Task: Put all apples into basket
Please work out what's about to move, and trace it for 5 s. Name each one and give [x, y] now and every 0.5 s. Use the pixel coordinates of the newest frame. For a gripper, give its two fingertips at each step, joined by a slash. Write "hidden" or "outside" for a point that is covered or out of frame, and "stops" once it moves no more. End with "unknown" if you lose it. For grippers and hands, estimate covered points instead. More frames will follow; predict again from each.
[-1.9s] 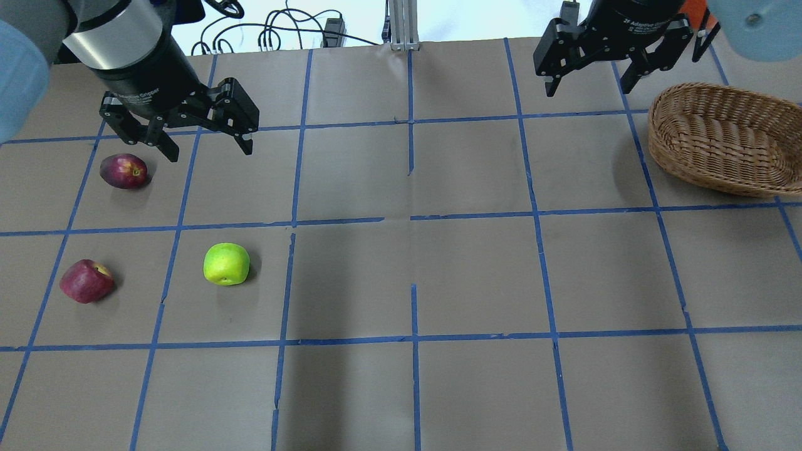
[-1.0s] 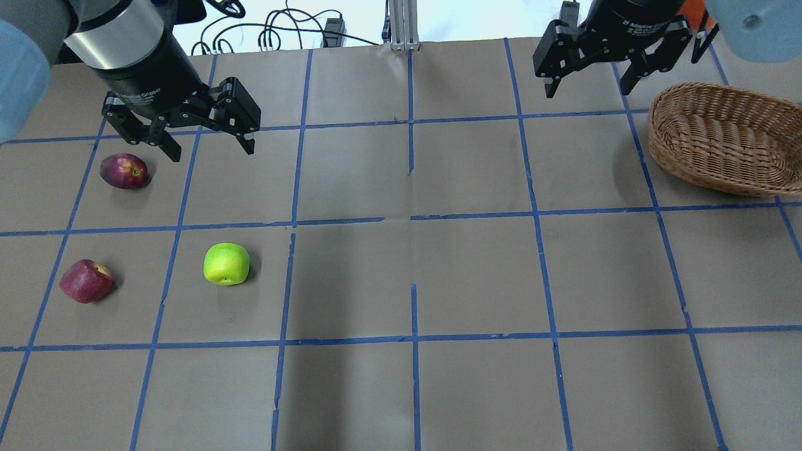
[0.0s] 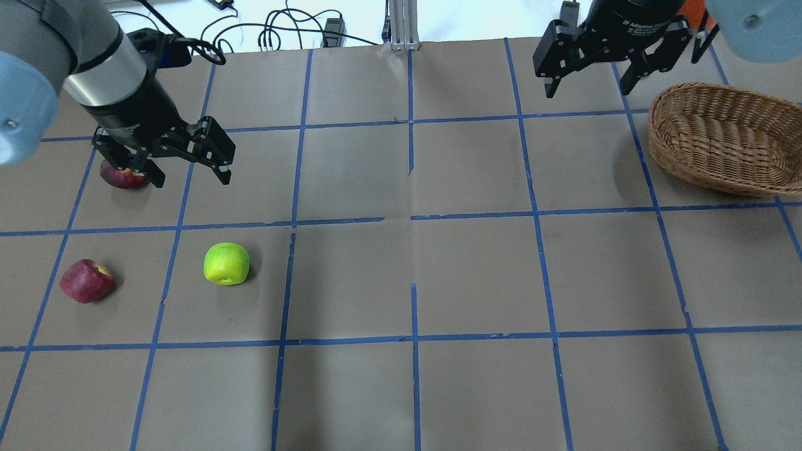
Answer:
green apple: [227, 264] [227, 264] [229, 265] [231, 266] [260, 236] [323, 209] [368, 211] [412, 213] stops
robot's left gripper: [178, 199]/[234, 197] [190, 236]/[239, 236] [205, 265]/[251, 265] [210, 268]/[252, 269] [230, 240]/[269, 234] [330, 216]/[365, 198] [393, 225]/[428, 207] [386, 217]/[427, 197] [315, 181]/[361, 158] [177, 191]/[231, 182] [94, 218]/[144, 222]
robot's right gripper: [551, 92]/[619, 90] [550, 92]/[619, 90] [550, 93]/[619, 91] [550, 93]/[619, 91] [550, 94]/[618, 92] [550, 94]/[618, 92] [551, 94]/[619, 92] [551, 94]/[619, 92] [541, 103]/[608, 102] [458, 130]/[513, 129] [396, 171]/[443, 167]

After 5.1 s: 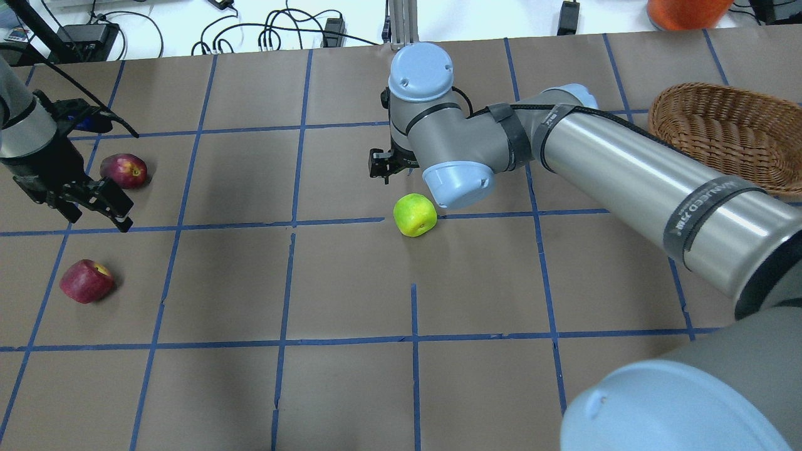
green apple: [415, 214] [415, 215] [418, 214] [479, 168] [651, 111] [692, 123] [734, 135] [772, 147] stops
red apple: [86, 281] [86, 281] [86, 281] [86, 283] [83, 283] [86, 271] [90, 260] [101, 246] [204, 206] [335, 198] [387, 210]
robot's left gripper: [80, 220]/[128, 228] [50, 239]/[85, 257] [76, 263]/[105, 286] [80, 272]/[108, 295] [75, 267]/[104, 290] [72, 264]/[102, 287] [75, 272]/[101, 290] [94, 236]/[127, 243] [191, 205]/[229, 199] [318, 195]/[355, 187] [376, 213]/[411, 202]
robot's right gripper: [390, 179]/[434, 174] [390, 208]/[432, 200] [394, 218]/[433, 210] [439, 163]/[479, 161] [633, 108]/[676, 103] [756, 130]/[796, 123] [760, 138]/[799, 131] [743, 106]/[789, 95] [659, 84]/[706, 74] [568, 95]/[617, 84] [533, 142]/[584, 133]

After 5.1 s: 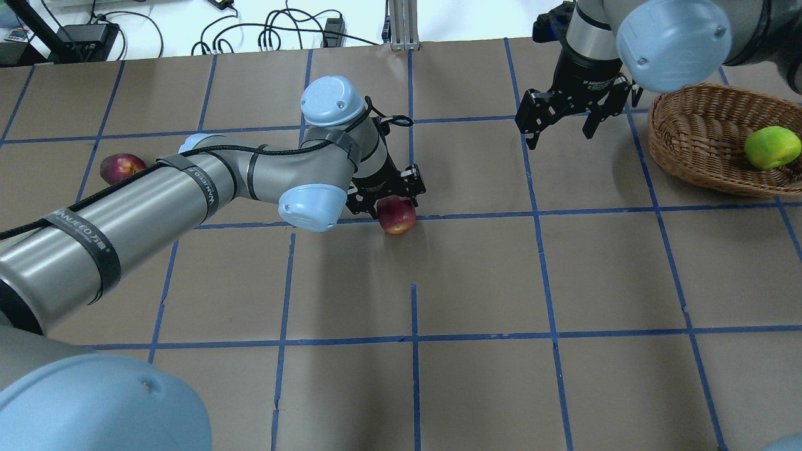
red apple: [396, 213] [400, 208] [398, 209] [401, 207] [419, 192] [437, 177] [507, 148] [665, 119] [724, 124] [697, 116] [690, 114]
dark purple-red apple: [124, 172] hidden hidden [124, 172] [124, 172] [124, 172] [124, 172] [124, 172] [123, 169] [124, 163] [179, 176]
robot's left gripper: [376, 214]/[414, 202] [347, 188]/[390, 172] [237, 152]/[284, 143] [131, 149]/[171, 157] [87, 140]/[112, 168] [80, 159]/[94, 189] [99, 158]/[108, 189] [110, 152]/[117, 183] [120, 154]/[127, 184] [121, 152]/[131, 178] [146, 172]/[168, 188]
robot's right gripper: [532, 146]/[584, 136] [524, 153]/[576, 145] [439, 178]/[488, 170] [387, 207]/[433, 201] [381, 215]/[424, 208] [392, 205]/[426, 198] [496, 139]/[533, 129] [664, 120]/[700, 106] [713, 129]/[746, 111] [721, 121]/[762, 93] [675, 100]/[719, 69]

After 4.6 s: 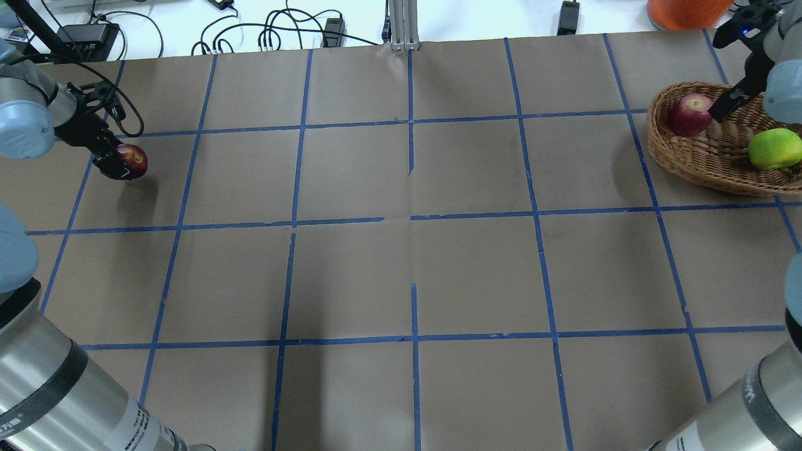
dark purple-red apple: [124, 162] [187, 178] [254, 194] [353, 211] [403, 226] [409, 226] [411, 224] [411, 223] [411, 223] [405, 226] [406, 229]
robot's left gripper: [123, 152]/[134, 177] [152, 176]/[176, 191] [241, 188]/[278, 190] [340, 211]/[380, 204] [387, 227]/[425, 217] [370, 213]/[413, 199] [302, 205]/[353, 191] [219, 209]/[284, 202] [180, 173]/[245, 166] [180, 177]/[245, 168] [175, 188]/[242, 179]
robot's right gripper: [718, 116]/[760, 88] [669, 101]/[713, 70] [652, 104]/[698, 74] [599, 110]/[647, 86] [538, 129]/[587, 112] [517, 143]/[565, 133] [486, 159]/[535, 155] [435, 179]/[482, 182] [400, 193]/[445, 198] [383, 214]/[426, 218] [392, 227]/[435, 229]

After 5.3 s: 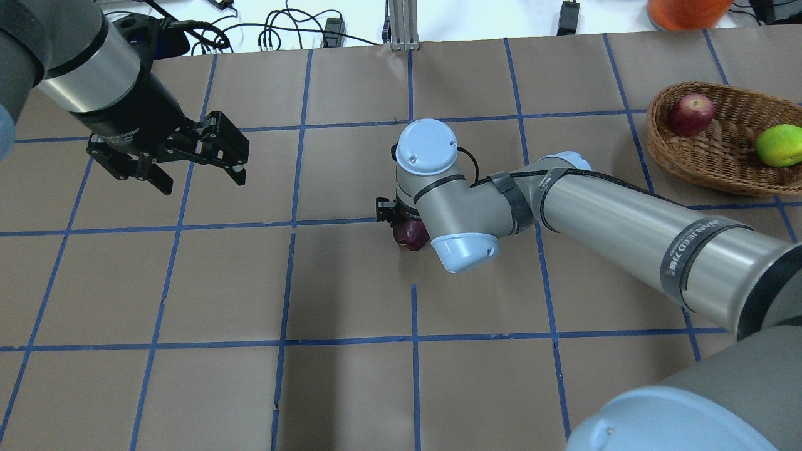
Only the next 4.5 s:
dark purple-red apple: [411, 229] [502, 181] [644, 128] [729, 125] [737, 142] [729, 150] stops
robot's right gripper: [394, 223]/[435, 223] [452, 187]/[490, 180] [618, 128]/[655, 111] [722, 132]/[756, 111] [730, 135]/[769, 112] [686, 101]/[729, 78] [552, 119]/[606, 104] [546, 132]/[609, 115] [542, 111]/[605, 98] [554, 113]/[618, 101]

